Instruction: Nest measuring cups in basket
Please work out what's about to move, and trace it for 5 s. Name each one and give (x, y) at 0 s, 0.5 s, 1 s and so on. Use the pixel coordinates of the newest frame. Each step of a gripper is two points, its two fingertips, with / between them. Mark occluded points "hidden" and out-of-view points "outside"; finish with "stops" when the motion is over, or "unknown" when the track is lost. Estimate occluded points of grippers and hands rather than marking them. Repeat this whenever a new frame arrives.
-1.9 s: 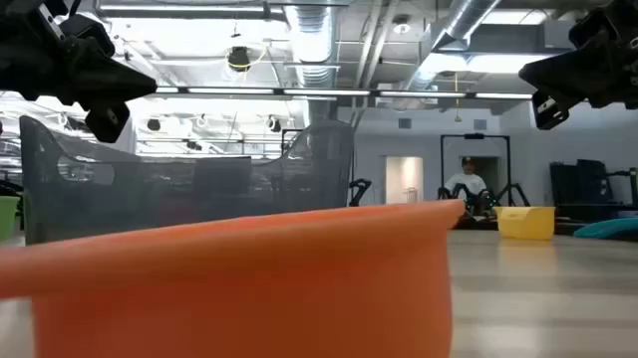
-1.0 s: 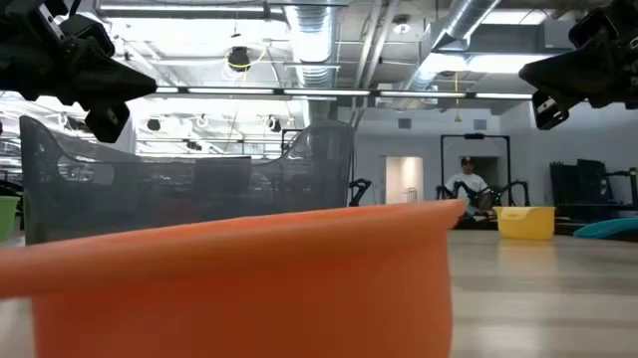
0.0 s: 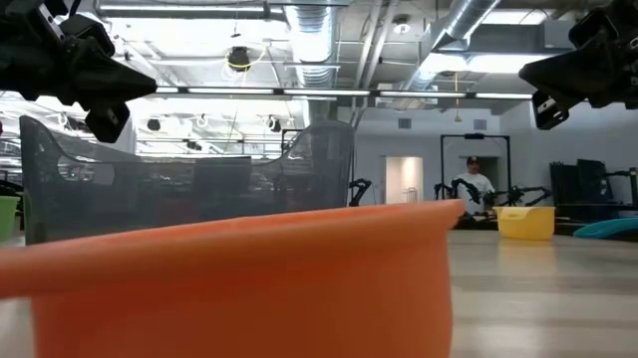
robot's left gripper: (155, 89)/(154, 88) (158, 83)/(158, 82) (170, 81)/(170, 79) (170, 93)/(170, 91) (168, 73)/(168, 72) outside (191, 65)/(192, 65) (216, 116)/(217, 116) (205, 159)/(206, 159) (201, 190)/(201, 190) (200, 192)/(202, 192)
robot's right gripper: (521, 78)/(517, 81) (521, 54)/(517, 58) (528, 10)/(524, 15) outside outside outside outside (522, 0)/(520, 3) (522, 1)/(520, 3) outside/(520, 3) (518, 3)/(516, 10)

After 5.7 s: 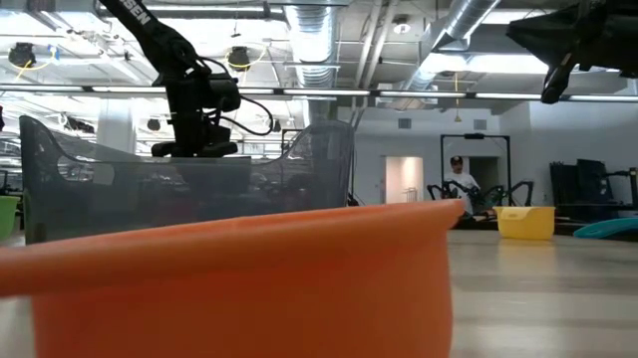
red measuring cup: hidden hidden hidden hidden hidden hidden hidden (240, 115) (252, 70) (275, 44) (263, 64)
robot's left gripper: (198, 192)/(205, 192) (198, 191)/(205, 192) (196, 192)/(202, 193) (188, 193)/(201, 195) (188, 223)/(202, 226) (202, 223)/(203, 223) (214, 197)/(214, 197) (259, 123)/(259, 123) (261, 79)/(261, 79) (316, 63)/(316, 63) (342, 66)/(342, 66)

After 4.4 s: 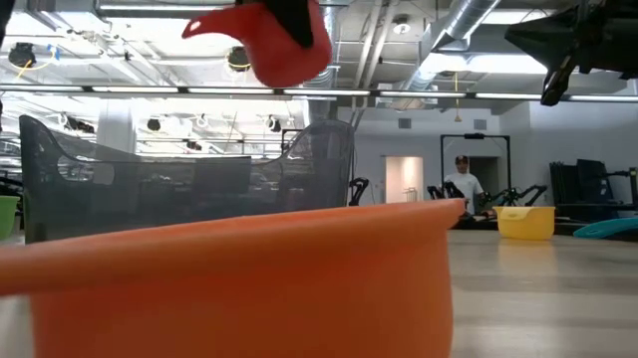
red measuring cup: (277, 40) (266, 60) (254, 80) (242, 105) (230, 154) (224, 203) stops
robot's left gripper: (308, 49)/(308, 49) (337, 77)/(337, 77) (342, 71)/(342, 71) (263, 138)/(263, 138) (235, 178)/(234, 178) (229, 187)/(226, 184) (262, 71)/(261, 66) (279, 84)/(280, 86) (254, 167)/(257, 170) (278, 174)/(283, 175) (269, 174)/(275, 175)
robot's right gripper: (507, 29)/(504, 37) (511, 23)/(507, 32) (515, 18)/(510, 27) (523, 8)/(518, 17) outside/(524, 10) outside/(524, 10) outside/(524, 9) outside outside outside outside

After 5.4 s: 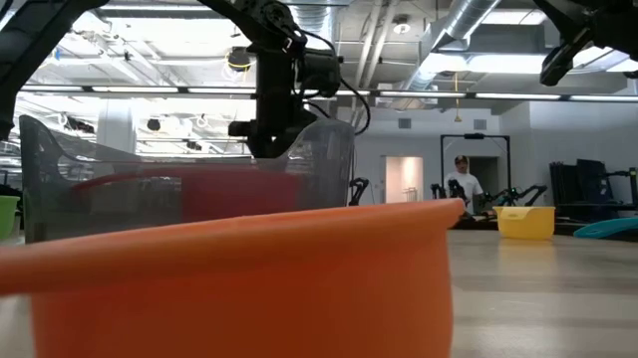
blue measuring cup: hidden hidden hidden hidden hidden hidden (250, 121) (242, 35) (239, 100) (219, 119) (219, 163)
robot's left gripper: (268, 182)/(275, 184) (262, 184)/(270, 186) (258, 183)/(275, 187) (258, 197)/(274, 204) (253, 221)/(268, 230) (261, 222)/(261, 222) (302, 122)/(302, 122) (277, 46)/(277, 46) (296, 125)/(296, 125) (275, 153)/(275, 153) (264, 159)/(282, 160)

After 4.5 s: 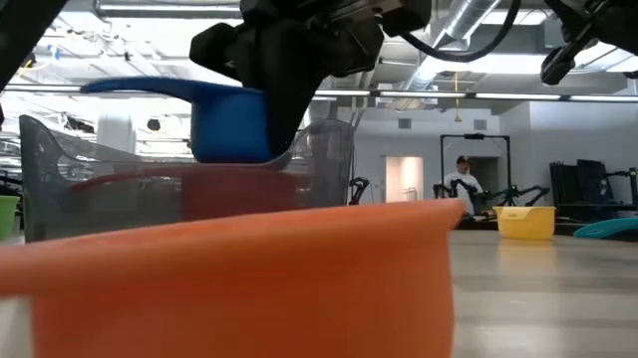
blue measuring cup: (219, 119) (219, 163) (219, 189) stops
robot's left gripper: (275, 153)/(275, 153) (264, 159)/(282, 160) (241, 148)/(266, 149) (272, 115)/(299, 111) (260, 111)/(286, 105) (284, 122)/(304, 118) (372, 95)/(379, 93) (273, 85)/(276, 85) (229, 84)/(232, 83) (252, 99)/(255, 96) (246, 104)/(249, 102)
robot's right gripper: outside outside outside outside outside outside outside outside (443, 63)/(446, 68) (491, 149)/(498, 152) (474, 172)/(480, 174)

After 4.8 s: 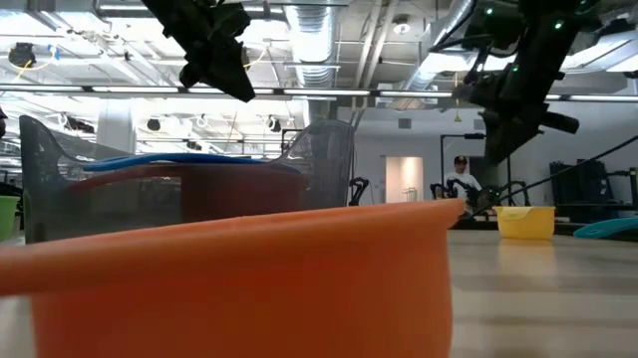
yellow measuring cup: (525, 223) (525, 223) (525, 223) (525, 223) (525, 223) (519, 222) (451, 193) (369, 102) (328, 77) (283, 77) (262, 67)
robot's left gripper: (250, 100)/(253, 98) (242, 106)/(245, 105) (240, 120)/(242, 118) (239, 118)/(241, 115) (238, 119)/(240, 117) (238, 119)/(240, 116) (237, 119)/(239, 116) (229, 126)/(232, 125) (222, 133)/(224, 131) (213, 138)/(216, 137) (213, 136)/(216, 134)
robot's right gripper: (484, 165)/(490, 167) (472, 173)/(478, 175) (473, 174)/(479, 175) (486, 178)/(507, 181) (479, 212)/(507, 213) (489, 234)/(503, 233) (413, 191)/(414, 192) (337, 84)/(337, 85) (300, 58)/(300, 59) (236, 56)/(237, 57) (232, 41)/(232, 42)

